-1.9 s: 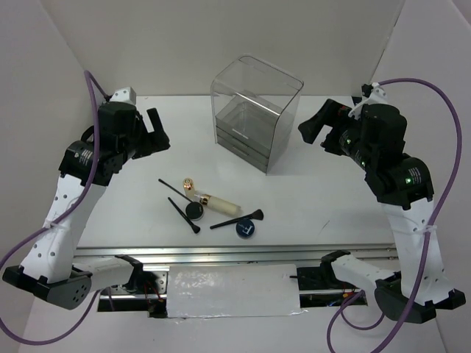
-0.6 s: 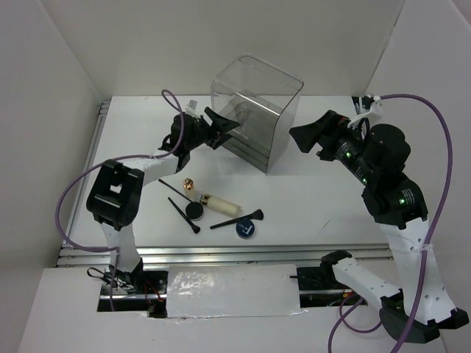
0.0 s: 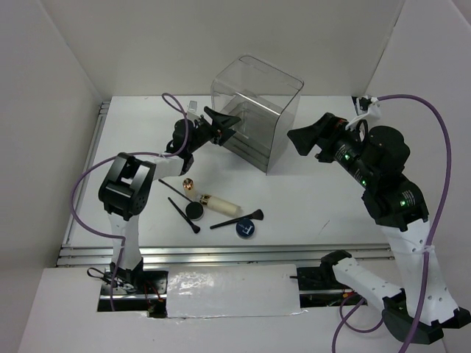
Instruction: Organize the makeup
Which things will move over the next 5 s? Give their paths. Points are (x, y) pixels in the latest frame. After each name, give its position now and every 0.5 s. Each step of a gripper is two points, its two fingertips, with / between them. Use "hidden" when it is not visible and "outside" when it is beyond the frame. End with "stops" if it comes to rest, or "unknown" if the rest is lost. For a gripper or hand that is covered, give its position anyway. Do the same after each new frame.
clear acrylic makeup organizer: (255, 114) (255, 114) (257, 112) (261, 109) (263, 107) (263, 106) (263, 106) (262, 105) (264, 100) (266, 93) (268, 90)
robot's left gripper: (236, 130)/(239, 118) (236, 131)/(238, 119) (236, 130)/(238, 118) (235, 122)/(237, 110) (235, 117)/(236, 106) (235, 109)/(235, 99) (234, 108)/(235, 97) (233, 103)/(234, 91) (203, 100)/(211, 88) (178, 135)/(196, 125) (166, 157)/(186, 148)
robot's right gripper: (290, 131)/(313, 135) (289, 132)/(311, 136) (287, 136)/(310, 140) (286, 138)/(308, 142) (280, 132)/(302, 136) (269, 123)/(290, 129) (257, 117)/(277, 121) (256, 101)/(273, 101) (267, 79)/(283, 81) (290, 43)/(306, 49) (304, 34)/(319, 42)

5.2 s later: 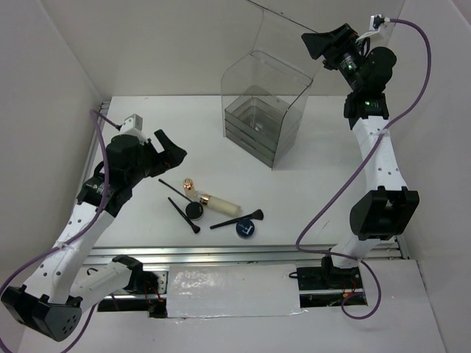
robot's left gripper: (164, 160)/(185, 151) (160, 171)/(182, 161) (154, 182)/(177, 172) (126, 183)/(150, 167) (113, 192)/(139, 176) (118, 195)/(145, 182) (118, 194)/(146, 181) (119, 195)/(146, 182) (121, 196)/(148, 183) (123, 196)/(149, 183) (119, 197)/(146, 184)
robot's right gripper: (304, 35)/(319, 43) (295, 33)/(310, 42) (234, 102)/(257, 103) (190, 176)/(213, 167) (167, 194)/(189, 183) (180, 183)/(199, 175) (181, 187)/(197, 181) (184, 188)/(195, 184) (184, 187)/(193, 182) (184, 179)/(193, 174) (200, 149)/(210, 146)

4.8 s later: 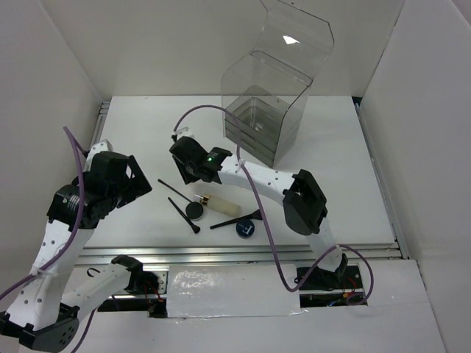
robot's left gripper: (120, 197)/(146, 184) (119, 197)/(145, 184) (118, 198)/(145, 185) (120, 198)/(146, 185) (121, 199)/(148, 187) (122, 200)/(148, 187) (125, 199)/(151, 187) (145, 199)/(170, 188) (179, 200)/(203, 189) (178, 196)/(200, 181) (139, 192)/(160, 174)
robot's right gripper: (187, 175)/(197, 170) (230, 104)/(241, 103) (249, 93)/(260, 93) (245, 105)/(255, 104) (242, 108)/(252, 108) (236, 107)/(256, 106) (226, 99)/(250, 96) (225, 155)/(251, 147) (238, 156)/(265, 150) (235, 193)/(256, 181) (212, 204)/(225, 190)

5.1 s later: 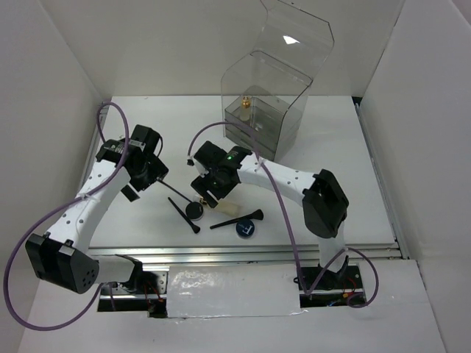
tall cream pump bottle: (218, 204) (218, 204) (218, 205) (219, 205) (218, 200) (216, 191) (218, 152) (249, 107) hidden hidden hidden
robot's left gripper: (138, 196)/(160, 179) (136, 204)/(159, 189) (134, 203)/(160, 191) (135, 202)/(161, 192) (137, 204)/(162, 194) (139, 204)/(164, 194) (142, 203)/(166, 192) (144, 201)/(168, 190) (141, 205)/(166, 195) stops
robot's right gripper: (211, 207)/(224, 193) (207, 210)/(219, 197) (204, 210)/(215, 196) (205, 205)/(213, 194) (207, 206)/(214, 197) (206, 191)/(214, 182) (203, 136)/(215, 129) (244, 83)/(259, 82) (252, 75)/(266, 76) (256, 86)/(269, 87) (256, 99)/(268, 100)

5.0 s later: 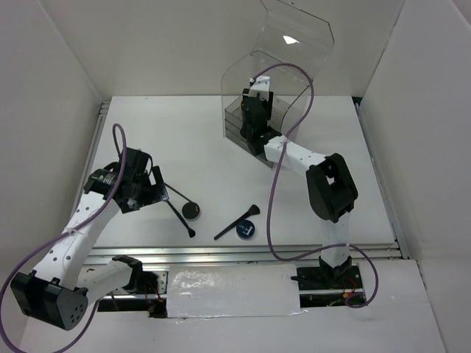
clear acrylic makeup organizer: (272, 86) (272, 86) (272, 86) (272, 86) (272, 86) (272, 86) (272, 86) (271, 90) (267, 102) (265, 108) (265, 108)
robot's left gripper: (139, 207)/(165, 199) (139, 209)/(165, 200) (141, 209)/(166, 201) (142, 208)/(167, 200) (144, 207)/(169, 199) (146, 206)/(171, 198) (148, 206)/(173, 198) (150, 206)/(174, 198) (153, 204)/(177, 196) (184, 184)/(202, 173) (228, 152)/(235, 141)
robot's right gripper: (256, 98)/(268, 100) (251, 98)/(272, 102) (248, 90)/(273, 94) (248, 48)/(274, 51) (324, 22)/(324, 22) (364, 13)/(364, 13) (348, 15)/(348, 15) (325, 29)/(325, 29) (316, 36)/(316, 36) (291, 62)/(303, 69) (296, 107)/(308, 111)

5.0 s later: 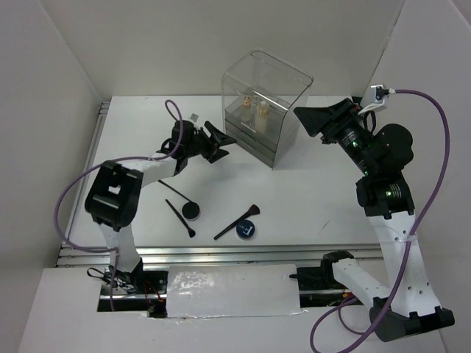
robot's left gripper: (228, 152)/(235, 141) (242, 137)/(245, 129) (243, 133)/(243, 131) (242, 133)/(242, 133) (234, 139)/(235, 138) (224, 150)/(227, 138) (202, 139)/(214, 124) (148, 168)/(172, 156) (133, 184)/(159, 175) (130, 188)/(157, 180) (132, 186)/(159, 179)
robot's right gripper: (296, 107)/(308, 111) (284, 106)/(300, 108) (284, 101)/(301, 102) (280, 102)/(297, 103) (279, 102)/(296, 103) (273, 104)/(293, 105) (247, 137)/(272, 139) (243, 216)/(269, 208) (236, 231)/(260, 222) (235, 234)/(257, 225) (235, 229)/(253, 222)

